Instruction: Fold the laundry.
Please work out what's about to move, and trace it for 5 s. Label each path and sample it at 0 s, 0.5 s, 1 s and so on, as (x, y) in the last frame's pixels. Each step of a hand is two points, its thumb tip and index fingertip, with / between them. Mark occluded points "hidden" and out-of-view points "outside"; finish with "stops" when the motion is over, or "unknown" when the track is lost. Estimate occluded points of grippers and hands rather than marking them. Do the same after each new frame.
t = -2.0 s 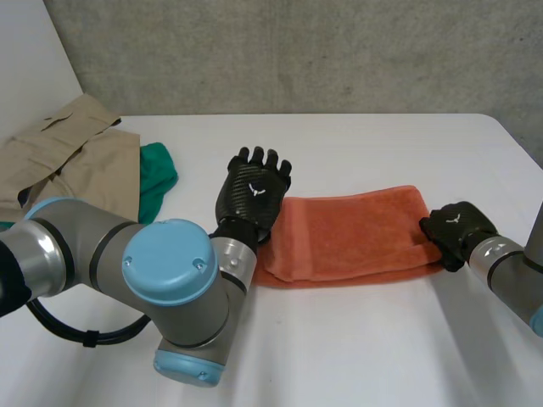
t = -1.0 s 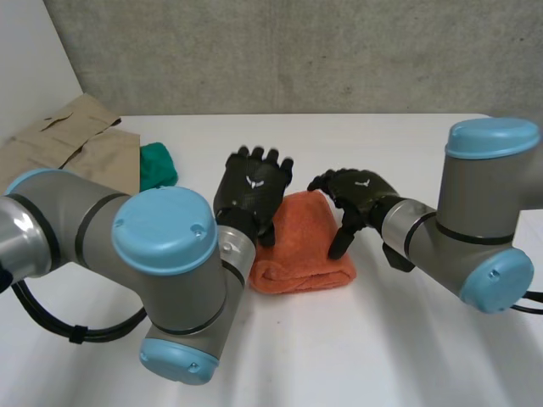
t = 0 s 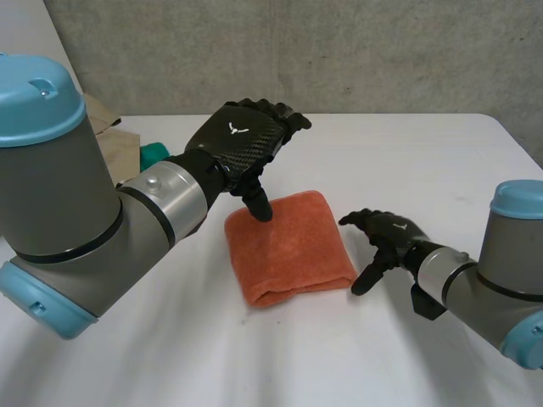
orange towel: (288, 248) (292, 238) (369, 204) (484, 175) (512, 178) stops
khaki shorts: (72, 172) (72, 172) (72, 172) (72, 172) (72, 172) (72, 172) (72, 172) (102, 154) (311, 241) (311, 236) (312, 231)
left black robot hand: (266, 217)/(308, 125) (268, 222)/(312, 130) (269, 227)/(312, 137) (268, 233)/(311, 144) (267, 233)/(310, 143) (213, 217)/(249, 134) (76, 187)/(97, 126) (117, 163)/(131, 127) (327, 293)/(373, 204) (300, 238)/(333, 170) (273, 182)/(292, 136)
right black robot hand: (356, 291)/(340, 222) (332, 262)/(322, 211) (398, 199)/(399, 171) (490, 173)/(495, 148) outside outside (367, 248)/(328, 174) (380, 259)/(342, 187) (431, 216)/(412, 142) (430, 220)/(410, 145) (428, 223)/(408, 149)

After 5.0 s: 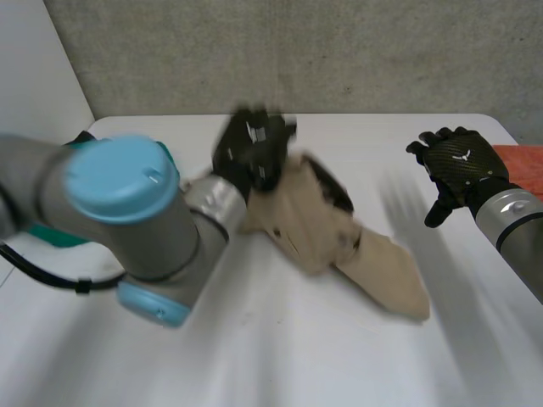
khaki shorts: (312, 231) (308, 241) (303, 252) (299, 263) (301, 256) (305, 224) (261, 135) (287, 222) (287, 251) (287, 251) (283, 246)
left black robot hand: (273, 182)/(292, 136) (253, 234)/(270, 186) (232, 285)/(248, 236) (212, 337)/(227, 287) (251, 322)/(265, 274) (264, 238)/(270, 205) (126, 74)/(139, 41) (246, 110)/(252, 83) (217, 143)/(227, 54) (260, 229)/(284, 159) (209, 196)/(225, 125)
right black robot hand: (428, 223)/(408, 149) (418, 262)/(391, 194) (407, 302)/(375, 239) (396, 341)/(358, 283) (381, 356)/(337, 285) (373, 290)/(354, 250) (444, 67)/(426, 48) (402, 116)/(397, 93) (426, 159)/(416, 84) (407, 287)/(375, 214) (398, 314)/(365, 246)

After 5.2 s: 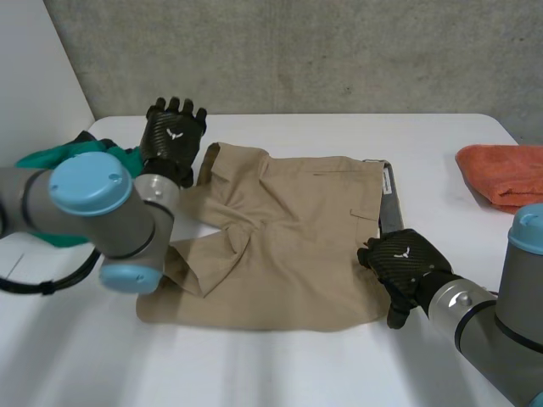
khaki shorts: (282, 243) (279, 241) (277, 239) (275, 237) (276, 236) (278, 234) (282, 212) (297, 158) (310, 131) (299, 184) (300, 208)
left black robot hand: (188, 183)/(202, 111) (182, 239)/(197, 169) (176, 295)/(192, 227) (158, 292)/(177, 216) (155, 309)/(175, 244) (158, 311)/(172, 271) (160, 264)/(174, 228) (151, 131)/(163, 92) (185, 86)/(195, 57) (198, 212)/(213, 175) (209, 238)/(224, 202)
right black robot hand: (394, 325)/(361, 259) (390, 329)/(361, 272) (387, 333)/(361, 285) (386, 324)/(361, 276) (380, 317)/(355, 271) (373, 306)/(349, 263) (397, 239)/(378, 206) (455, 128)/(437, 91) (432, 92)/(416, 53) (412, 207)/(390, 170) (406, 237)/(383, 202)

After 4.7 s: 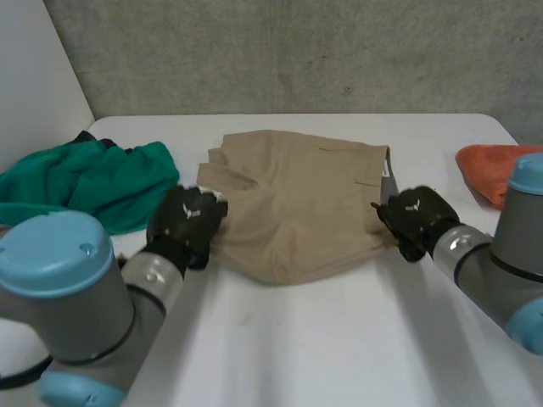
khaki shorts: (295, 205) (304, 210) (312, 215) (315, 221) (314, 224) (313, 224) (311, 224) (310, 225) (318, 230) (327, 237) (305, 241)
left black robot hand: (204, 263)/(221, 222) (212, 222)/(226, 188) (221, 182)/(230, 154) (221, 176)/(234, 130) (212, 220)/(232, 170) (204, 247)/(226, 204) (197, 251)/(217, 209) (190, 255)/(209, 215) (180, 250)/(200, 202) (170, 242)/(191, 184) (222, 232)/(239, 171)
right black robot hand: (404, 253)/(379, 216) (407, 227)/(386, 193) (411, 201)/(393, 169) (418, 196)/(400, 146) (421, 249)/(399, 186) (422, 279)/(399, 219) (423, 275)/(404, 221) (425, 271)/(409, 222) (428, 234)/(408, 194) (433, 188)/(406, 159) (376, 208)/(354, 157)

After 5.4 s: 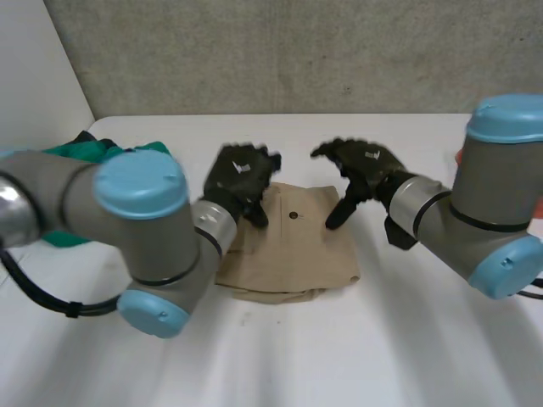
khaki shorts: (287, 244) (287, 244) (287, 244) (287, 244) (287, 244) (287, 244) (283, 236) (312, 206) (460, 100) (481, 128) (503, 156)
left black robot hand: (263, 224)/(277, 161) (253, 249)/(271, 187) (245, 259)/(267, 194) (248, 211)/(276, 132) (260, 203)/(300, 116) (260, 207)/(299, 122) (261, 208)/(300, 122) (261, 207)/(300, 120) (263, 208)/(301, 120) (265, 207)/(304, 117) (268, 206)/(307, 113)
right black robot hand: (330, 225)/(312, 154) (333, 249)/(312, 187) (339, 260)/(315, 201) (340, 243)/(315, 172) (308, 295)/(281, 223) (307, 297)/(278, 224) (300, 277)/(273, 206) (328, 219)/(311, 175) (484, 106)/(465, 64) outside outside

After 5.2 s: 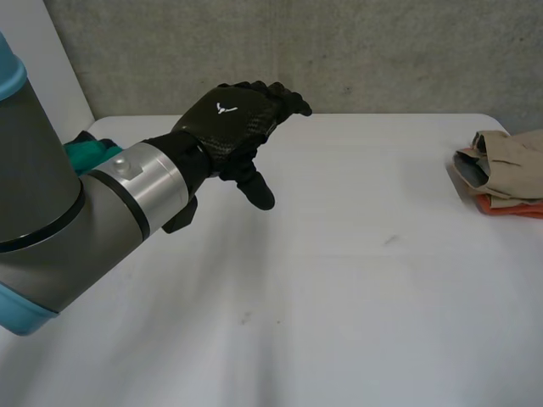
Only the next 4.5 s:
green towel: (87, 192) (87, 192) (87, 192) (147, 208) (336, 283) (333, 268) (319, 195) (305, 121) (321, 266) (321, 266)
left black robot hand: (269, 206)/(308, 112) (190, 197)/(218, 134) (104, 188)/(118, 158) (155, 194)/(170, 158) (297, 289)/(334, 208) (235, 272)/(273, 211) (233, 227)/(258, 182) (231, 182)/(243, 153) (215, 309)/(245, 233) (197, 249)/(229, 193)
right black robot hand: outside outside (371, 276)/(337, 197) (387, 261)/(359, 182) (427, 238)/(405, 159) (434, 284)/(389, 216) (431, 235)/(398, 184) (428, 187)/(407, 151) (451, 316)/(398, 246) (427, 258)/(391, 203)

